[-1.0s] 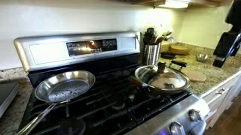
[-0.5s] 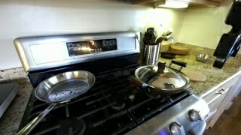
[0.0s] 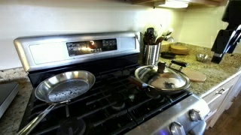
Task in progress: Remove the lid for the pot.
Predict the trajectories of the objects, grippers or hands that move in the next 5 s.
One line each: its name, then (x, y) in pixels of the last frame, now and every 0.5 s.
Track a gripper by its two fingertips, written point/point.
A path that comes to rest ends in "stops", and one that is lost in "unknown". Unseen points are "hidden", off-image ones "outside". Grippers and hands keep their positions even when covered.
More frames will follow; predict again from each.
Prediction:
shiny metal pot lid with dark knob: (162, 77) (162, 77) (162, 77) (162, 77) (162, 77) (162, 77) (162, 77) (162, 77) (162, 77) (164, 77) (170, 66)
black robot gripper: (215, 62)/(229, 52) (201, 53)/(212, 46) (182, 56)/(192, 50) (179, 58)/(189, 52) (171, 61)/(181, 55) (163, 64)/(173, 58) (156, 67)/(166, 61) (157, 68)/(166, 62) (158, 69)/(166, 64) (162, 69)/(165, 67) (168, 60)/(171, 57)

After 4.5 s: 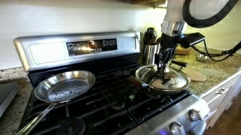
shiny metal pot lid with dark knob: (163, 77) (170, 66) (177, 56) (184, 46) (194, 50) (205, 54) (203, 60) (196, 65) (192, 69) (191, 71) (191, 73)
black robot gripper: (161, 70)/(164, 67) (168, 60)/(171, 58) (174, 50)/(177, 48) (181, 42)/(184, 40) (192, 46)/(195, 45) (202, 51)/(205, 49) (201, 57)/(204, 55) (193, 63)/(196, 62) (190, 68)/(193, 66) (190, 70)/(193, 69) (189, 71)/(195, 68)

